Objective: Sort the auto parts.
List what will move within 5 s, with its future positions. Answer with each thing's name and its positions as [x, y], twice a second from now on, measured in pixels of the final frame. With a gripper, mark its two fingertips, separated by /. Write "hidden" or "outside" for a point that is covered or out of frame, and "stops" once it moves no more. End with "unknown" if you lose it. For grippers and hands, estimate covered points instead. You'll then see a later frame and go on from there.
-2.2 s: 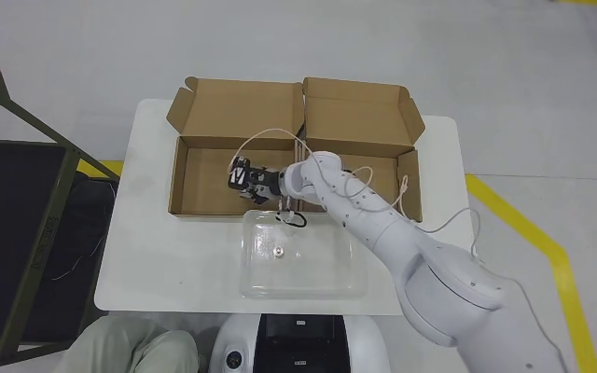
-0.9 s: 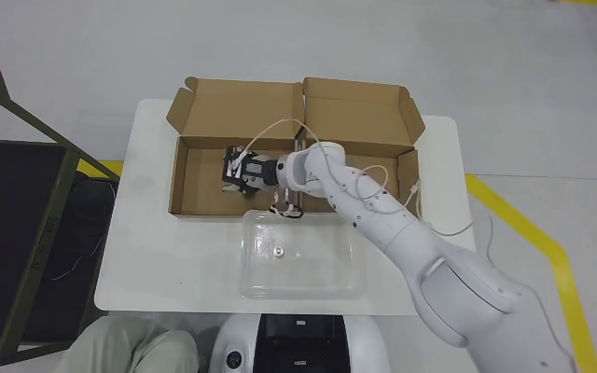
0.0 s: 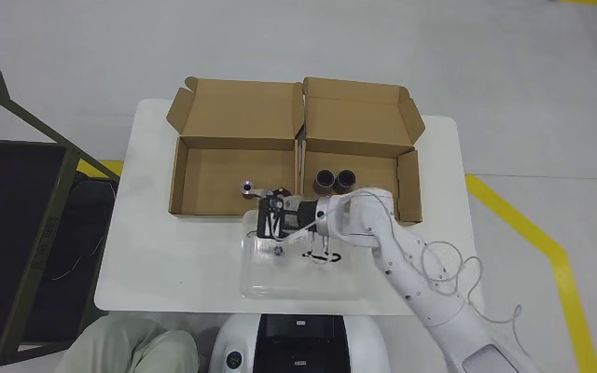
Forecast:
small silver metal bushing: [278, 252] [278, 252] [278, 252] hidden hidden hidden hidden [269, 225] [269, 215] [280, 202] [294, 200]
robot's right gripper: [250, 238]/[255, 189] [271, 260]/[272, 212] [278, 268]/[279, 225] [281, 267]/[282, 228] [279, 267]/[279, 232] [275, 261]/[275, 240] [273, 248]/[273, 244] [266, 233]/[266, 228] [258, 213]/[260, 207] [266, 202]/[269, 196] [279, 198]/[282, 191]

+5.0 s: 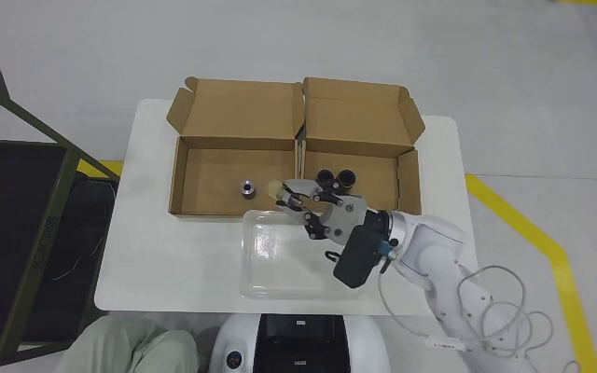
small silver metal bushing: [294, 200] [297, 200] [295, 197] [290, 183] [282, 166] [271, 164] hidden hidden hidden hidden hidden
robot's right gripper: [279, 198]/[282, 191] [283, 196]/[286, 190] [282, 198]/[285, 191] [277, 178]/[279, 172] [273, 164]/[275, 159] [262, 164]/[264, 160] [260, 170]/[261, 166] [258, 173]/[259, 170] [259, 177]/[261, 173] [255, 185]/[263, 168] [251, 176]/[259, 157]

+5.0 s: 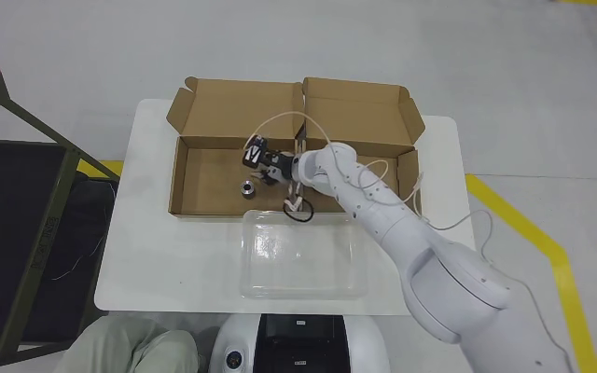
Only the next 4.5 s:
robot's right gripper: [251, 176]/[259, 157] [236, 167]/[244, 144] [250, 171]/[261, 144] [292, 189]/[316, 146] [332, 196]/[365, 152] [375, 204]/[424, 161] [400, 208]/[456, 169] [407, 208]/[467, 170] stops

